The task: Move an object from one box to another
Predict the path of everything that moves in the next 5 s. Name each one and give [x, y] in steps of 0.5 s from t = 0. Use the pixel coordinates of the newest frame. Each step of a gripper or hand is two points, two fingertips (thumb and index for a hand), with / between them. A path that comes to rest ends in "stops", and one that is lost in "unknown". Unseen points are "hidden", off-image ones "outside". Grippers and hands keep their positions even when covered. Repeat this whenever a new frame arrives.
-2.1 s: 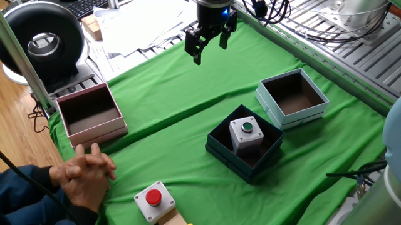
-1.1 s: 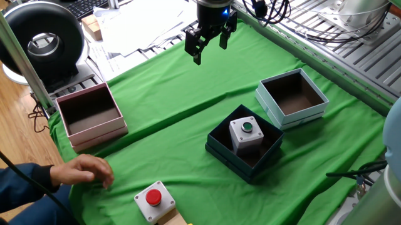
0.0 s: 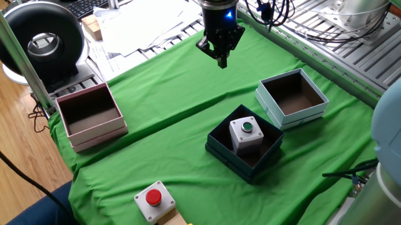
white switch box with green button: [246, 136] [246, 136] [246, 136] [245, 134] [238, 127] [222, 111] [206, 95] [195, 79] [189, 69] stops
dark blue box: [244, 144] [244, 144] [244, 144] [243, 142] [236, 133] [220, 117] [205, 101] [193, 85] [187, 74] stops
hand on the right: outside outside outside [257, 158]/[273, 166] [244, 146]/[256, 149] [224, 128]/[239, 129] [205, 110]/[222, 111] [187, 93]/[207, 93] [202, 100]/[214, 102] [264, 174]/[279, 179] [288, 192]/[303, 203]
gripper: [223, 65]/[223, 65] [224, 67]/[224, 67] [223, 66]/[223, 66] [221, 61]/[221, 61] [215, 57]/[215, 57] [213, 58]/[213, 58] [212, 65]/[222, 59] [217, 71]/[224, 62] [216, 71]/[220, 62] [216, 72]/[219, 65] [212, 74]/[219, 65]

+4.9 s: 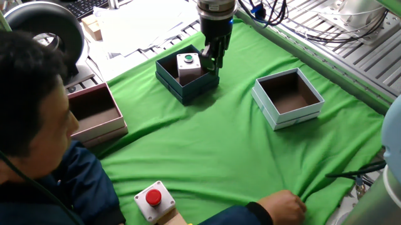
light blue box: [288, 98] [287, 99] [279, 105] [254, 124] [249, 128] stops
hand on the right: [288, 193]/[302, 202] [284, 164]/[296, 172] [269, 112]/[277, 114] [249, 128]/[260, 137] [104, 166]/[122, 164] [123, 210]/[136, 213] [129, 219]/[139, 223] stops
gripper: [213, 74]/[219, 65] [207, 67]/[214, 57] [189, 60]/[195, 47] [185, 61]/[188, 46] [187, 63]/[187, 46] [190, 66]/[189, 49] [190, 68]/[189, 51] [191, 69]/[189, 52] [191, 70]/[189, 53] [190, 72]/[188, 55] [193, 68]/[190, 52]

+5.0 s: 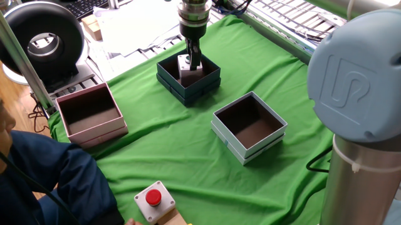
white switch box with green button: [190, 70] [190, 70] [190, 70] [189, 70] [189, 70] [190, 70] [190, 70] [189, 70] [189, 69] [195, 66] [200, 60]
gripper: [193, 69]/[189, 53] [193, 67]/[188, 50] [193, 68]/[187, 50] [190, 67]/[185, 49] [189, 68]/[186, 51] [190, 67]/[187, 50] [190, 68]/[186, 50] [189, 70]/[186, 52] [189, 71]/[187, 54] [192, 64]/[192, 64] [197, 55]/[197, 55]

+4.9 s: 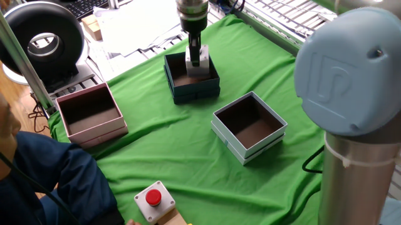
white switch box with green button: [197, 61] [210, 57] [229, 65] [240, 83] [240, 90] [239, 93] [227, 93] [224, 91] [230, 96] stops
light blue box: [249, 128] [249, 128] [249, 128] [247, 126] [240, 119] [236, 114] [232, 109] [228, 107] stops
hand on the right: [130, 220]/[140, 224] [129, 220]/[139, 223] [145, 196]/[160, 202] [245, 147]/[255, 161] [234, 136]/[245, 146] [232, 126]/[242, 134] [131, 162]/[147, 170] outside outside outside outside
gripper: [196, 58]/[196, 57] [208, 49]/[208, 49] [231, 62]/[231, 61] [239, 79]/[239, 79] [240, 87]/[240, 87] [239, 88]/[239, 88] [226, 92]/[231, 82] [221, 93]/[224, 78] [224, 93]/[225, 73] [226, 87]/[226, 87] [219, 68]/[220, 68]

